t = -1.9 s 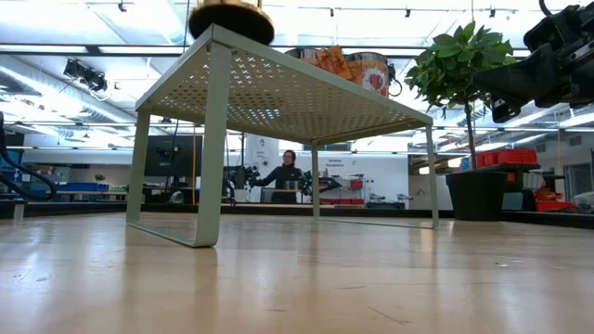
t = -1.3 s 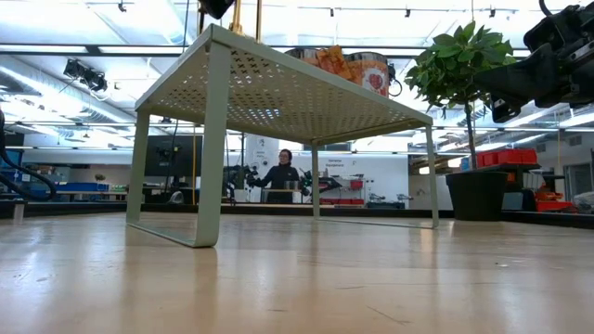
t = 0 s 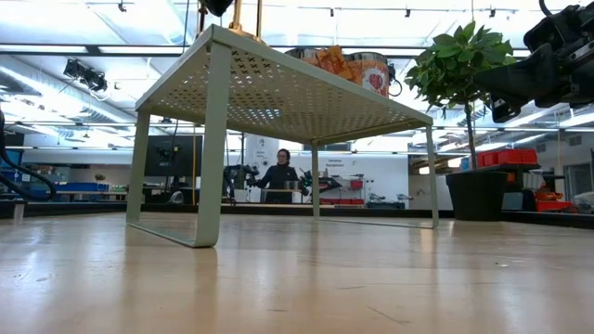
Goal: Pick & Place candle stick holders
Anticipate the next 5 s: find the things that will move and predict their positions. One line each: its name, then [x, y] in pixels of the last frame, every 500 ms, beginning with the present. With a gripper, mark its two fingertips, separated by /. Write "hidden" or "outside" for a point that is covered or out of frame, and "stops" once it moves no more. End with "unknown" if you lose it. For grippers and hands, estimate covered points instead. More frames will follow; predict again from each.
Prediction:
robot's left gripper: outside outside [228, 13]/outside [210, 5]/outside outside outside outside outside outside outside outside

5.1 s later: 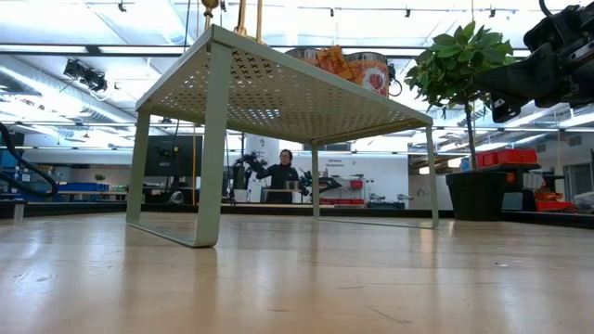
tall brass candlestick holder: [241, 20] [241, 20] [241, 20] [241, 20] [241, 20] [241, 20] [241, 20] [240, 20] [238, 20] [236, 21] [226, 22]
robot's left gripper: outside outside outside outside outside outside outside outside outside outside [244, 13]/[244, 13]

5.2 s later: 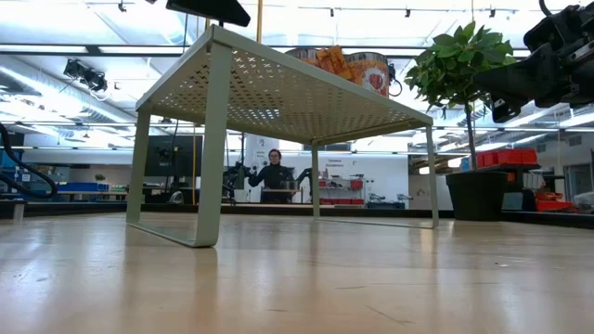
robot's left gripper: [242, 18]/[242, 18] [245, 27]/[245, 27] outside outside outside outside outside outside outside outside [142, 28]/[142, 27]

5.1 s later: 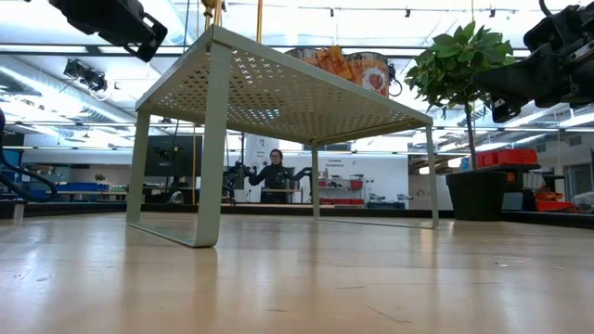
robot's left gripper: [147, 32]/[147, 32] [150, 43]/[150, 43] [146, 70]/[146, 70] [147, 87]/[147, 87] [150, 81]/[150, 81] [151, 68]/[151, 68] [143, 48]/[143, 48] [143, 63]/[143, 63] [142, 59]/[142, 59] [141, 71]/[141, 71] [142, 75]/[142, 75]

